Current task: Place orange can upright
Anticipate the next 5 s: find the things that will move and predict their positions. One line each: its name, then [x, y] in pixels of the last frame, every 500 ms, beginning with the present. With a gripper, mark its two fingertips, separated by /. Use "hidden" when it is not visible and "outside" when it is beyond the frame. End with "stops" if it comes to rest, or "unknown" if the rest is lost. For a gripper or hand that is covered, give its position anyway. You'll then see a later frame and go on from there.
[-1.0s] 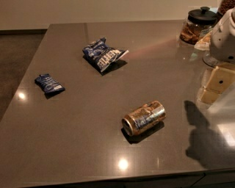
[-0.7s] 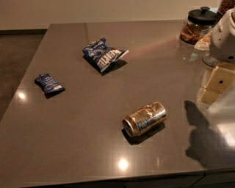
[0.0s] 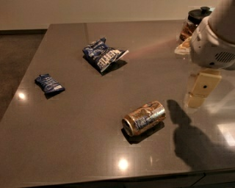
orange can: [144, 118] [145, 119] [145, 119] [144, 119] [144, 119] [144, 119] [151, 111] [159, 97] [165, 83] [161, 80] [156, 82]
robot gripper: [189, 111]/[176, 52] [176, 121]/[151, 64] [167, 134]/[134, 78] [160, 145]/[125, 91] [153, 149]/[122, 100] [145, 144]/[125, 108] [144, 129]/[134, 101] [148, 112]/[143, 86] [151, 94]/[150, 72] [145, 85]/[149, 67] [142, 84]/[148, 67]

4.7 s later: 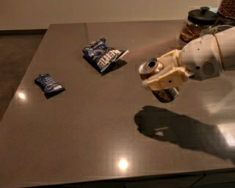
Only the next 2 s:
orange can: [159, 80] [155, 83] [154, 86] [154, 90] [155, 94]
robot gripper: [143, 84]/[148, 66] [141, 85]/[148, 67] [141, 87]/[149, 70] [142, 91]/[151, 74] [143, 94]/[153, 78]

